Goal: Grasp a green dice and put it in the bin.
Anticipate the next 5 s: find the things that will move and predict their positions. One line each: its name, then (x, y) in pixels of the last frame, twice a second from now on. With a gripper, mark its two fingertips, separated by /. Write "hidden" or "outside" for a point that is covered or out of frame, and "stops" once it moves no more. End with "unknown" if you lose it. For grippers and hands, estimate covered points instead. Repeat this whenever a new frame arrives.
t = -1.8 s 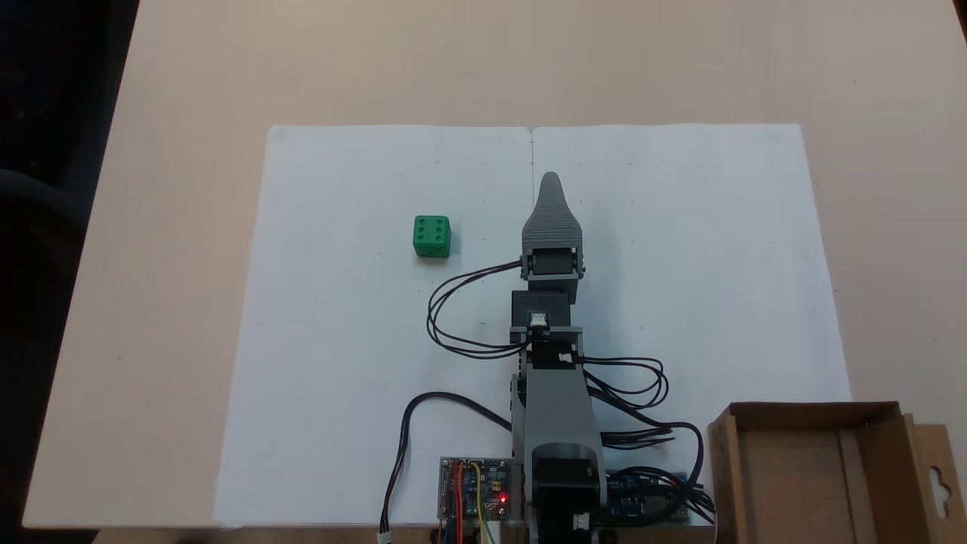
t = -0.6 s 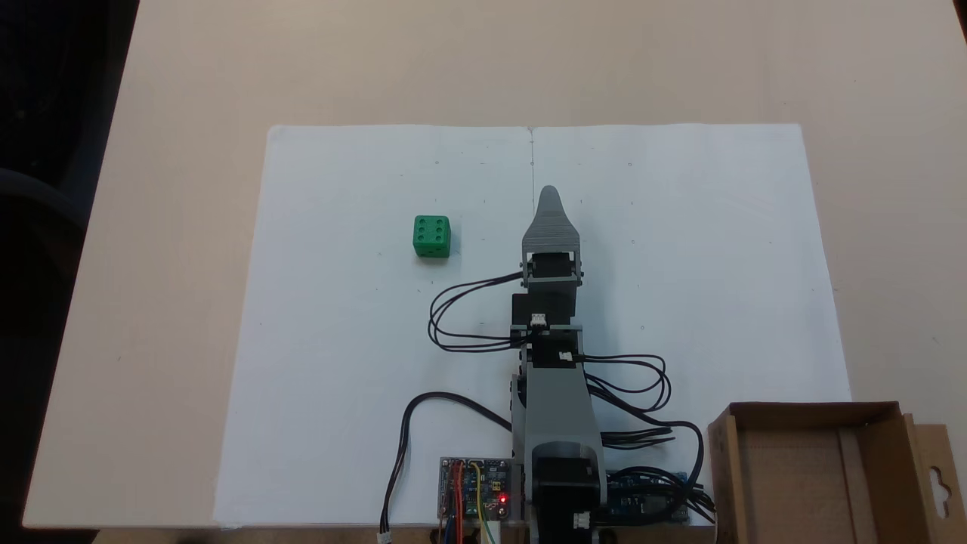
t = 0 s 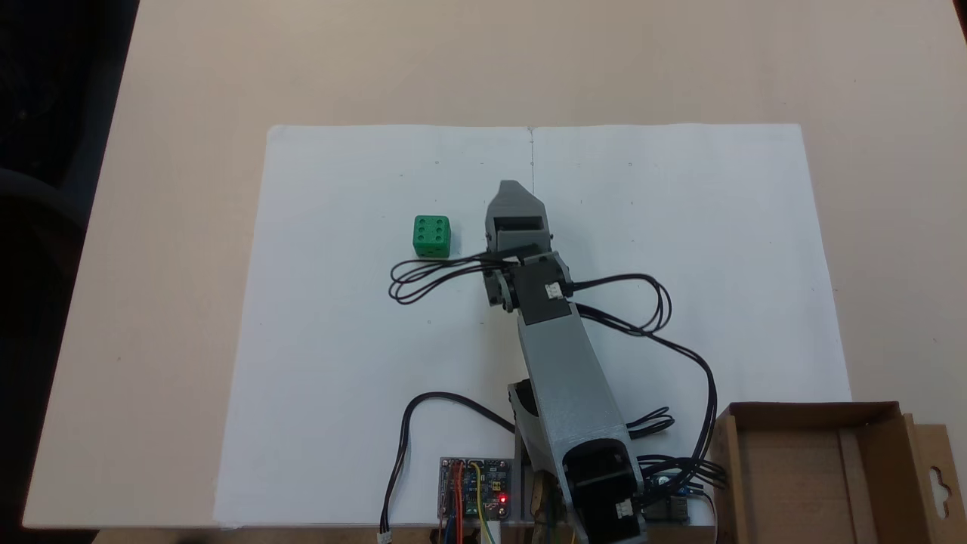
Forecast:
gripper: (496, 180)/(493, 228) (476, 218)/(468, 266) (456, 207)/(447, 252) (433, 205)/(426, 248) (432, 210)/(424, 252) (438, 216)/(429, 256) (439, 218)/(430, 258) (438, 224)/(430, 260) (438, 229)/(430, 260) (441, 236)/(434, 258) (494, 192)/(481, 211)

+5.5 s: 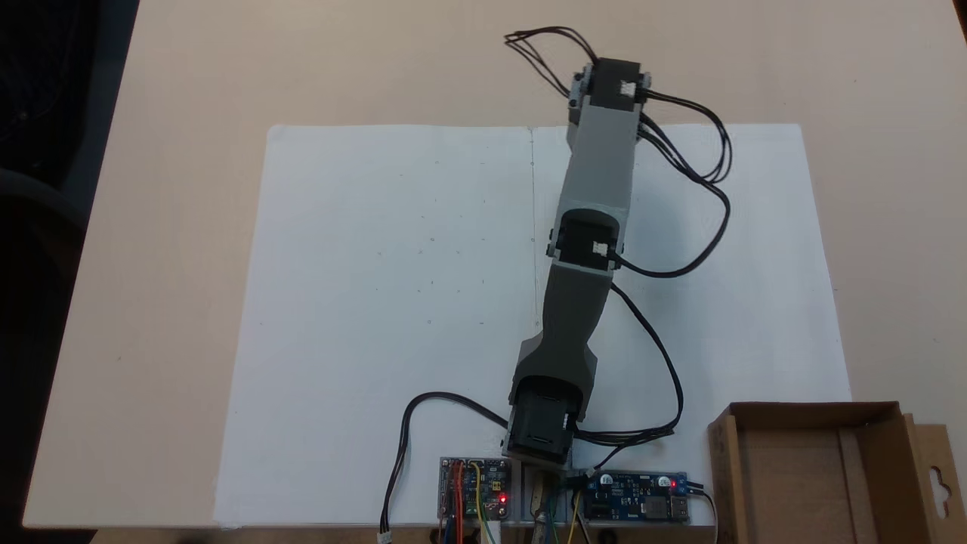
gripper: (630, 134)/(609, 150) (823, 210)/(792, 219) (924, 361)/(884, 364) (908, 468)/(869, 466) (869, 484)/(830, 481) (928, 455)/(859, 461) (927, 190)/(863, 233) (651, 9)/(630, 74) (549, 155)/(544, 208) (559, 227)/(551, 276) (566, 203)/(557, 241)

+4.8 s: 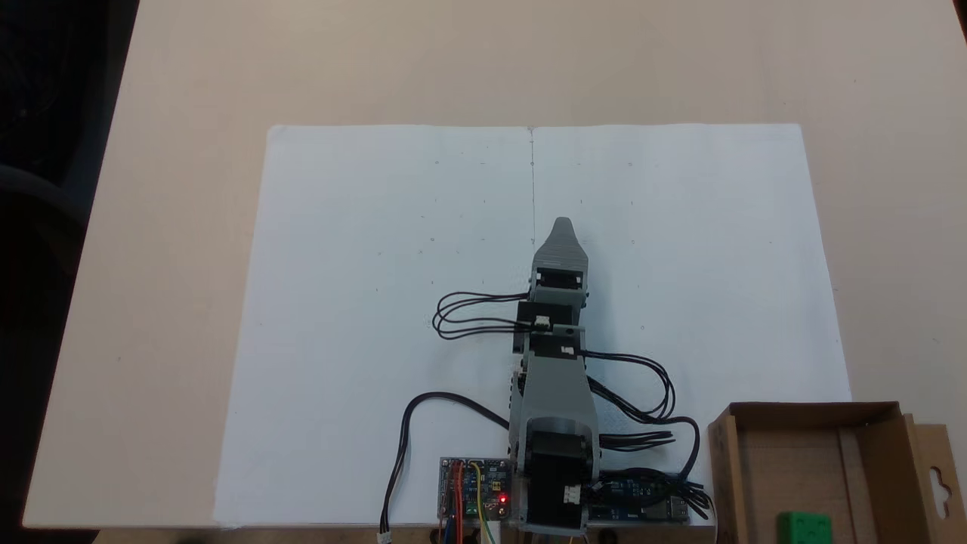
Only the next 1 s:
gripper: (560, 225)/(552, 268) (571, 184)/(562, 212) (573, 180)/(564, 204)

